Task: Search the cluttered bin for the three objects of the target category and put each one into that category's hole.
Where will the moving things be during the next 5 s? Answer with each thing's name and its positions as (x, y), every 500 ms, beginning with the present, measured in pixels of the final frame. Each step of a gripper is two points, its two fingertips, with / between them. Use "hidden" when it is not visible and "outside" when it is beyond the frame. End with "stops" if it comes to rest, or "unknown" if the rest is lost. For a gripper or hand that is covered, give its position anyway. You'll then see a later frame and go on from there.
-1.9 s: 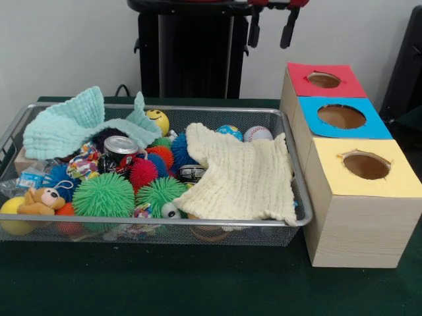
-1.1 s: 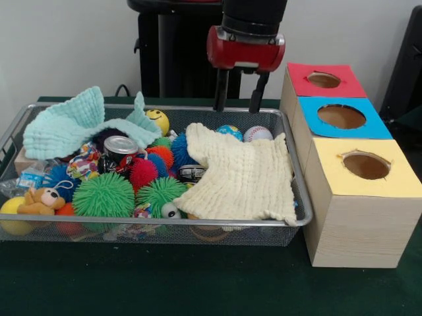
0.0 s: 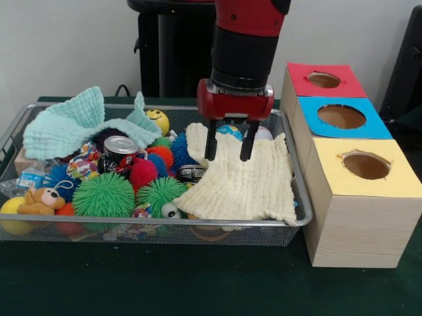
cream cloth: (239, 175) (239, 175) (239, 175) (238, 175) (237, 175) (239, 175) (239, 173) (227, 166) (208, 149) (196, 133) (189, 123)
gripper: (237, 158)/(212, 159) (241, 173)/(217, 174) (246, 182)/(223, 184) (233, 187)/(212, 189) (228, 187)/(207, 189) (216, 188)/(216, 188) (217, 185)/(217, 185) (210, 139)/(210, 139) (197, 105)/(197, 105) (187, 86)/(187, 86) (184, 75)/(184, 75)

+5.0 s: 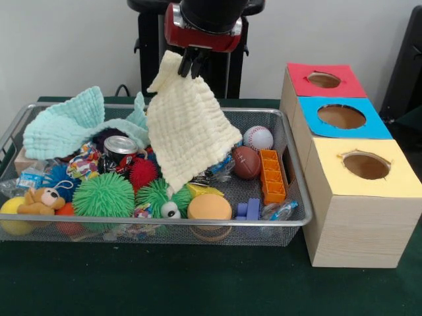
cream cloth: (189, 123) (191, 103) (200, 90) (213, 115) (231, 146) (234, 150) (226, 158) stops
gripper: (184, 76)/(184, 76) (194, 56)/(194, 56) (203, 41)/(203, 41) (215, 66)/(215, 66) (230, 101)/(230, 101) (239, 111)/(236, 111) (253, 110)/(230, 113) (247, 105)/(223, 107) (222, 105)/(196, 106) (195, 118)/(168, 118) (182, 151)/(153, 152)

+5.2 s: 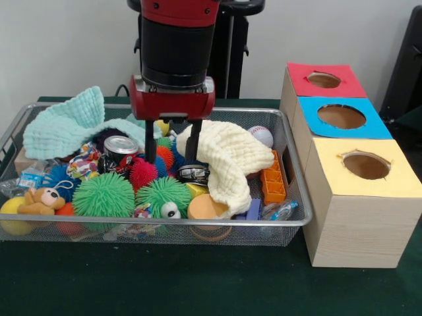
gripper: (181, 159)/(152, 160) (182, 179)/(153, 181) (177, 193)/(149, 196) (178, 203)/(150, 206) (180, 209)/(152, 211) (182, 207)/(155, 211) (186, 209)/(161, 213) (178, 217)/(153, 221) (169, 220)/(144, 223) (167, 230)/(142, 234) (165, 232)/(141, 235)

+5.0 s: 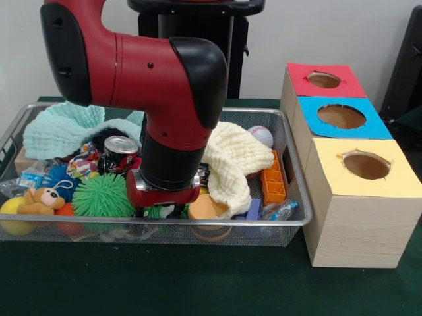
crumpled multicolored paper: (131, 229) (130, 226) (127, 225) (122, 227) (116, 228) (113, 228) (112, 216) (110, 187) (126, 164) (160, 150) (193, 137)
green spiky ball: (104, 201) (102, 201) (100, 200) (96, 201) (93, 201) (93, 201) (92, 195) (87, 175) (100, 157) (131, 148) (163, 145)
green spiky ball: (164, 207) (162, 206) (159, 205) (155, 206) (151, 208) (150, 210) stops
gripper: (164, 231)/(140, 235) (155, 224)/(131, 227) (138, 220)/(114, 222) (129, 227)/(105, 229) (114, 233)/(101, 233) (107, 234)/(104, 234) (108, 232)/(105, 232) (106, 196)/(103, 197) (114, 167)/(111, 167) (157, 160)/(154, 161) (184, 141)/(181, 143)

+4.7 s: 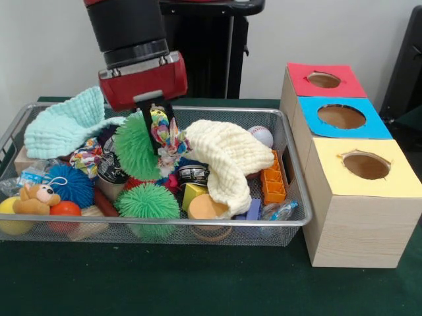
cream cloth: (226, 158) (226, 158) (228, 161) (233, 163) (235, 165) (235, 167) (234, 167) (232, 165) stops
crumpled multicolored paper: (171, 145) (202, 134) (247, 134) (252, 138) (238, 148) (230, 155) (224, 157) (216, 156) (200, 174) (210, 183) (218, 190)
green spiky ball: (142, 146) (172, 145) (213, 140) (217, 143) (204, 150) (193, 159) (186, 164) (177, 167) (166, 178) (168, 177) (169, 177)
gripper: (171, 152)/(167, 152) (198, 142)/(195, 143) (242, 142)/(240, 144) (254, 144)/(252, 145) (233, 156)/(231, 157) (230, 160)/(214, 168) (224, 161)/(203, 169) (215, 160)/(193, 168) (192, 166)/(168, 173) (202, 171)/(178, 179) (215, 173)/(191, 181)

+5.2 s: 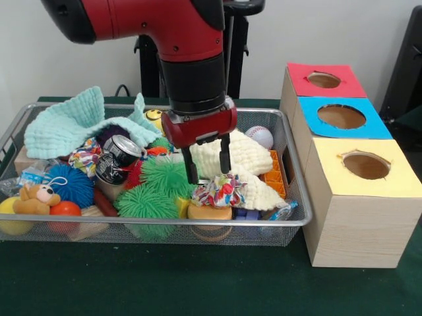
crumpled multicolored paper: (220, 192) (222, 193) (227, 192) (227, 193) (226, 194) (230, 154) (248, 123) (309, 105) (366, 102) (387, 112) (381, 122)
gripper: (220, 174)/(198, 183) (239, 178)/(218, 187) (237, 180)/(225, 186) (232, 183)/(232, 183) (228, 182)/(228, 182) (224, 141)/(224, 141) (240, 103)/(240, 103) (295, 84)/(295, 84) (363, 81)/(363, 81) (389, 93)/(389, 93) (369, 106)/(369, 106)

